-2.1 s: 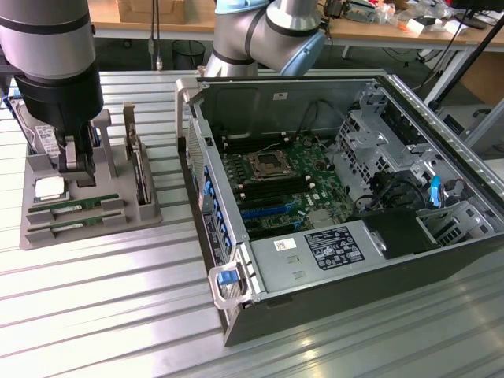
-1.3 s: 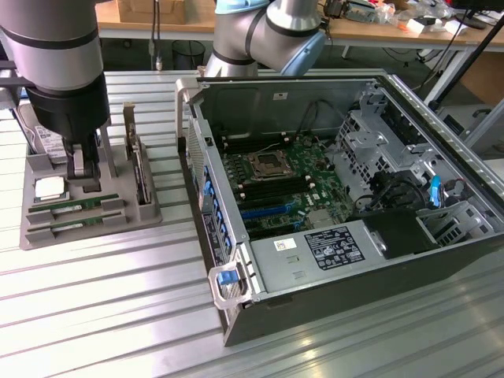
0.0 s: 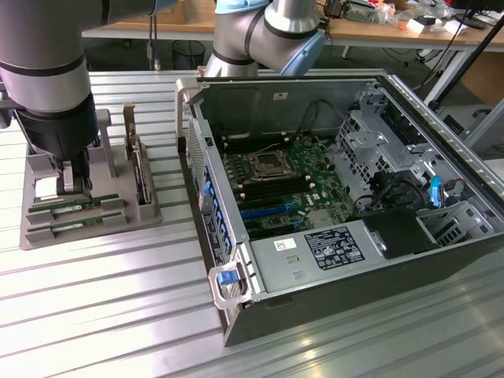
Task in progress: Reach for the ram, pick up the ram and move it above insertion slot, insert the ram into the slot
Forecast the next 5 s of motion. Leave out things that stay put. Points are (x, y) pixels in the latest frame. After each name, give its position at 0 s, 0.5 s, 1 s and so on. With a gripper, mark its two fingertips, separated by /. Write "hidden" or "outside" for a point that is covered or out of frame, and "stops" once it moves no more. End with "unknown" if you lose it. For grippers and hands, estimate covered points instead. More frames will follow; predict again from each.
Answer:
gripper: (84, 191)/(85, 202) (83, 196)/(83, 207) (82, 199)/(82, 210) (81, 204)/(81, 215) (81, 209)/(81, 220) (81, 215)/(82, 226) (81, 217)/(82, 228) (81, 222)/(82, 223) (81, 221)/(81, 222) (80, 218)/(80, 220) (78, 215)/(78, 216)

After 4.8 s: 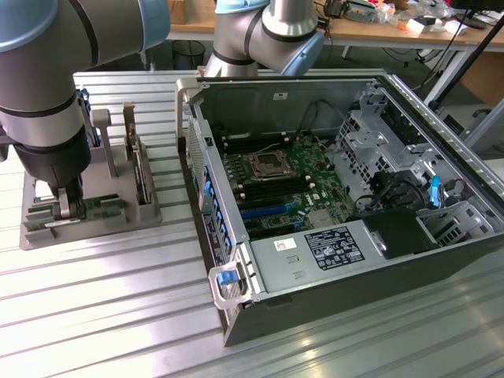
green RAM stick: (74, 217) (72, 214) (70, 211) (68, 208) (65, 205) (63, 200) (61, 196) (58, 192) (56, 187) (52, 180) (49, 172)
gripper: (79, 215)/(79, 217) (78, 213)/(78, 214) (76, 208)/(76, 210) (74, 205)/(74, 206) (72, 201)/(72, 202) (70, 196)/(70, 197) (68, 191)/(68, 192) (66, 188)/(66, 189) (64, 182)/(64, 183) (60, 174)/(60, 175) (58, 168)/(58, 170)

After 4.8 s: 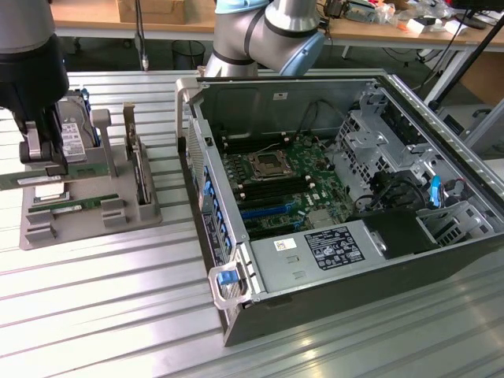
green RAM stick: (50, 176) (47, 167) (43, 159) (39, 151) (37, 144) (40, 142) (43, 139) (47, 138) (54, 137) (61, 136) (71, 135)
gripper: (59, 170)/(59, 172) (56, 165)/(56, 166) (52, 156)/(52, 157) (48, 146)/(48, 148) (44, 137)/(44, 138) (42, 133)/(42, 135) (48, 133)/(47, 134) (57, 132)/(57, 134) (61, 132)/(61, 133) (72, 131)/(72, 132) (83, 130)/(83, 132)

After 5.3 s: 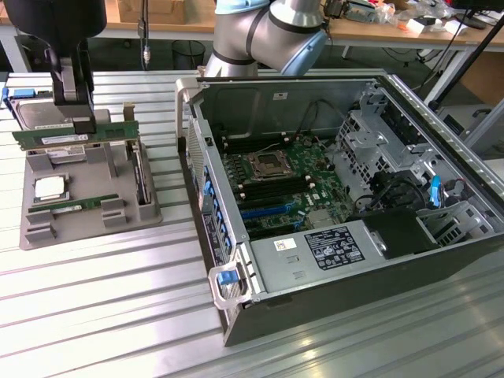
green RAM stick: (77, 135) (84, 134) (90, 134) (96, 134) (103, 133) (112, 132) (121, 132) (127, 132) (134, 131) (142, 130) (151, 130)
gripper: (87, 130)/(87, 131) (93, 130)/(93, 131) (99, 129)/(99, 131) (108, 129)/(108, 130) (114, 128)/(114, 129) (121, 128)/(121, 129) (130, 127)/(130, 128) (136, 127)/(136, 128) (143, 126)/(143, 127) (150, 126)/(151, 127) (159, 125)/(160, 126)

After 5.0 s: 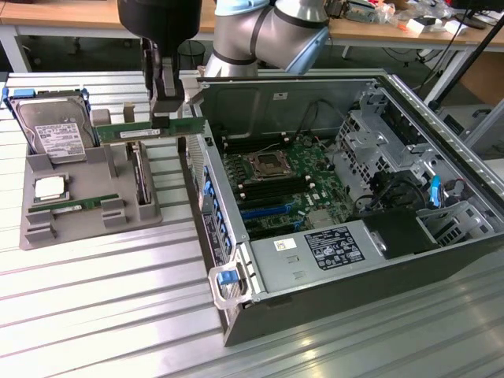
green RAM stick: (151, 130) (157, 129) (163, 129) (168, 128) (173, 128) (181, 128) (190, 128) (195, 127) (201, 127) (207, 126) (212, 126)
gripper: (159, 125)/(160, 126) (166, 125)/(167, 126) (171, 124)/(172, 125) (177, 124)/(177, 125) (182, 123)/(182, 125) (189, 123)/(190, 124) (197, 122)/(198, 123) (204, 122)/(204, 123) (209, 122)/(209, 123) (214, 121)/(215, 122) (219, 121)/(220, 122)

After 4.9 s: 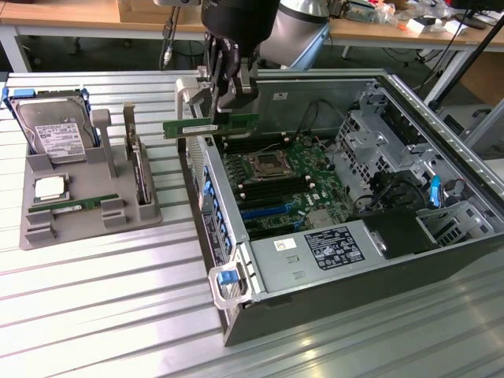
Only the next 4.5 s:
green RAM stick: (211, 126) (216, 126) (221, 125) (226, 125) (231, 125) (234, 124) (239, 124) (245, 124) (248, 123) (253, 123)
gripper: (218, 121)/(219, 122) (223, 120)/(223, 122) (228, 120)/(228, 121) (233, 120)/(234, 121) (237, 120)/(237, 121) (241, 119)/(242, 120) (245, 119)/(246, 120) (251, 119)/(251, 120) (255, 118)/(256, 119) (259, 118)/(260, 119)

